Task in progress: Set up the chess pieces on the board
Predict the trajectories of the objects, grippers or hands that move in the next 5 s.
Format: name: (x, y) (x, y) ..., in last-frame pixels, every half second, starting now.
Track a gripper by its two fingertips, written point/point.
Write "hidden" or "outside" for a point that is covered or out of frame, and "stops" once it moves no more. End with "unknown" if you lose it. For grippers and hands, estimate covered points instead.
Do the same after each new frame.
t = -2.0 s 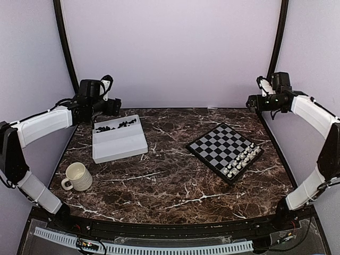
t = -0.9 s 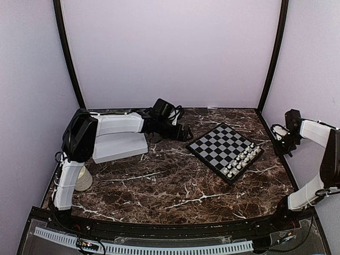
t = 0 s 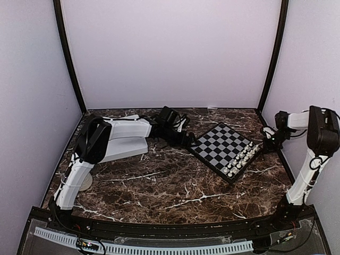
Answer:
chessboard: (224, 151) (224, 150) (222, 150) (222, 150) (222, 150) (222, 150) (222, 150) (224, 150) (227, 151) (231, 146) (227, 148)
robot's left gripper: (185, 146)/(198, 146) (187, 160)/(198, 163) (194, 173)/(203, 182) (186, 159)/(196, 171) (182, 117)/(196, 120) (187, 133)/(199, 133) (187, 130)/(199, 130) (193, 129)/(203, 128) (192, 141)/(200, 141) (203, 163)/(210, 166) (202, 166)/(209, 169)
robot's right gripper: (262, 153)/(263, 153) (256, 143)/(256, 143) (245, 139)/(245, 139) (255, 134)/(260, 134) (257, 156)/(265, 151) (254, 169)/(262, 162) (254, 171)/(262, 164) (253, 170)/(262, 163) (260, 162)/(270, 157) (261, 156)/(270, 151) (261, 158)/(270, 153)

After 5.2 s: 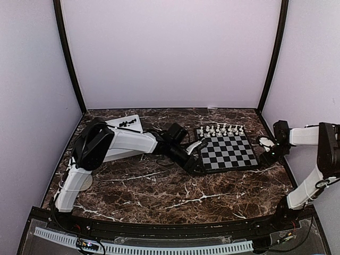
white tray: (119, 139) (119, 139) (119, 139) (118, 141) (123, 157) (130, 171) (131, 172) stops
black pawn: (120, 126) hidden hidden hidden hidden hidden (133, 156) stops
tall black chess piece: (122, 124) hidden hidden hidden hidden hidden (135, 154) (135, 154) (135, 154) hidden hidden
robot's left gripper: (199, 171)/(206, 175) (175, 166)/(185, 175) (131, 140)/(147, 146) (128, 154)/(143, 161) (136, 176)/(148, 186) (149, 194)/(159, 208) (140, 141)/(155, 151) (125, 147)/(133, 149) (126, 154)/(134, 156) (128, 160)/(134, 161) (131, 160)/(133, 161)
robot's right gripper: (261, 164)/(269, 159) (264, 167)/(273, 161) (259, 162)/(268, 156) (256, 163)/(264, 157) (253, 162)/(261, 156) (252, 160)/(260, 154) (246, 155)/(253, 150) (242, 154)/(248, 149) stops

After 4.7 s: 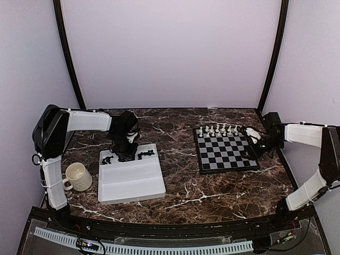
black pawn: (132, 158) (132, 155) (140, 150) (154, 147) (155, 148) (155, 149) (181, 154) (206, 159) stops
robot's left gripper: (131, 160)/(134, 161) (130, 155)/(131, 156) (141, 154)/(143, 155) (150, 154)/(151, 156) (152, 155)/(153, 156) (152, 155)/(153, 156) (144, 156)/(145, 157) (135, 154)/(137, 155) stops
robot's right gripper: (242, 156)/(248, 151) (239, 153)/(245, 148) (196, 128)/(200, 124) (163, 143)/(166, 142) (156, 147)/(158, 147) (156, 148)/(157, 148) (197, 155)/(197, 154) (206, 159)/(207, 158) (204, 158)/(205, 156) (204, 160)/(206, 157) (203, 160)/(206, 154)

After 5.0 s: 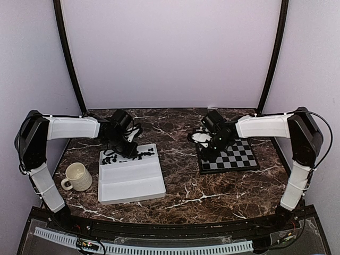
tall black chess piece: (134, 157) (145, 149) (156, 154) (156, 153) (155, 153) (155, 153) (159, 146) (161, 142) stops
robot's left gripper: (135, 156)/(137, 156) (146, 146)/(147, 147) (154, 157)/(155, 158) (154, 157)/(155, 158) (154, 156)/(155, 158) (151, 154)/(154, 158) (152, 148)/(158, 159) (156, 141)/(162, 149) (154, 141)/(160, 147) (157, 142)/(160, 146) (158, 137)/(162, 142)
robot's right gripper: (203, 158)/(206, 153) (182, 129)/(184, 125) (162, 141)/(164, 139) (156, 150)/(157, 148) (155, 153)/(156, 152) (156, 154)/(156, 154) (164, 143)/(164, 144) (165, 136)/(165, 138) stops

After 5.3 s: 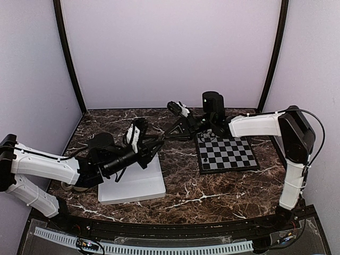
tall black chess piece: (162, 140) (162, 139) (190, 134) (212, 148) (219, 156) (218, 156) (217, 156) (218, 152) (219, 146) (220, 143) (220, 147)
robot's left gripper: (158, 136)/(163, 141) (160, 140)/(163, 143) (180, 128)/(182, 130) (207, 154)/(208, 155) (216, 164)/(218, 164) (216, 160)/(217, 159) (216, 160)/(218, 159) (214, 148)/(216, 148) (216, 141)/(219, 141) (217, 139)/(220, 139) (219, 141)/(221, 141)
robot's right gripper: (165, 136)/(165, 138) (166, 136)/(165, 137) (198, 112)/(201, 112) (241, 129)/(248, 125) (236, 154)/(239, 147) (224, 166)/(225, 155) (219, 160)/(220, 156) (219, 152)/(220, 149) (218, 150)/(219, 148) (219, 148)/(220, 145) (221, 148)/(223, 143)

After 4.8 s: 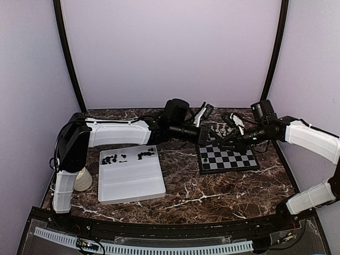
tall black chess piece: (220, 142) (221, 155) (222, 166) (221, 165) (220, 165) (220, 165) (220, 165) (221, 165) (226, 164) (231, 163) (233, 163)
robot's left gripper: (219, 140)/(220, 140) (221, 143)/(222, 144) (222, 164)/(224, 166) (220, 162)/(221, 164) (219, 162)/(223, 168) (206, 118)/(216, 126) (149, 129)/(160, 135) (150, 124)/(161, 128) stops
robot's right gripper: (219, 146)/(220, 144) (243, 137)/(246, 132) (250, 136)/(255, 133) (249, 137)/(254, 134) (249, 138)/(254, 135) (232, 153)/(235, 148) (219, 162)/(223, 156) (219, 161)/(221, 158) (225, 158)/(225, 157) (234, 157)/(234, 156) (234, 159)/(235, 158)

